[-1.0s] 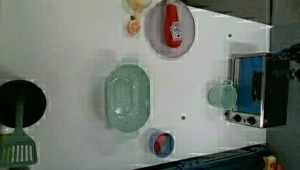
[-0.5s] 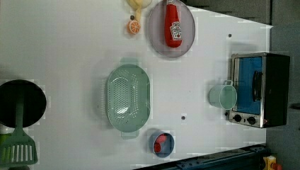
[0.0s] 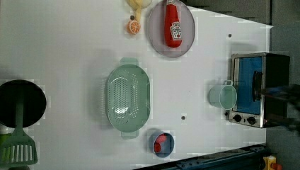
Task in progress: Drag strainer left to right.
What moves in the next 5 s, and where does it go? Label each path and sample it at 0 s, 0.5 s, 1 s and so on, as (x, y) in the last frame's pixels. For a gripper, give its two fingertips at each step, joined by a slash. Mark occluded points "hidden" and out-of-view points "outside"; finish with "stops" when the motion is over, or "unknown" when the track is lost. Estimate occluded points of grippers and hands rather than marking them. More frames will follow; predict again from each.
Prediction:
green oval strainer: (128, 98) (128, 98) (129, 97) (129, 96) (130, 95) (134, 96) (138, 98) (149, 97) (165, 93) (178, 93) (189, 92)
black robot gripper: (261, 92)/(265, 117) (152, 102)/(167, 126) (144, 97)/(155, 121) (136, 93)/(143, 115) (128, 89)/(132, 110) (135, 87)/(138, 109) (142, 86)/(145, 107) (153, 84)/(155, 105) (168, 81)/(170, 101) (179, 82)/(182, 102) (189, 82)/(192, 101)

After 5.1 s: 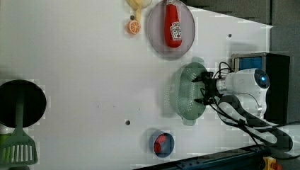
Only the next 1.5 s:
green oval strainer: (192, 91) (201, 92) (204, 90) (204, 90)
black robot gripper: (191, 81)/(194, 100) (203, 81)/(205, 99) (211, 79)/(215, 98) (215, 83)/(222, 101)

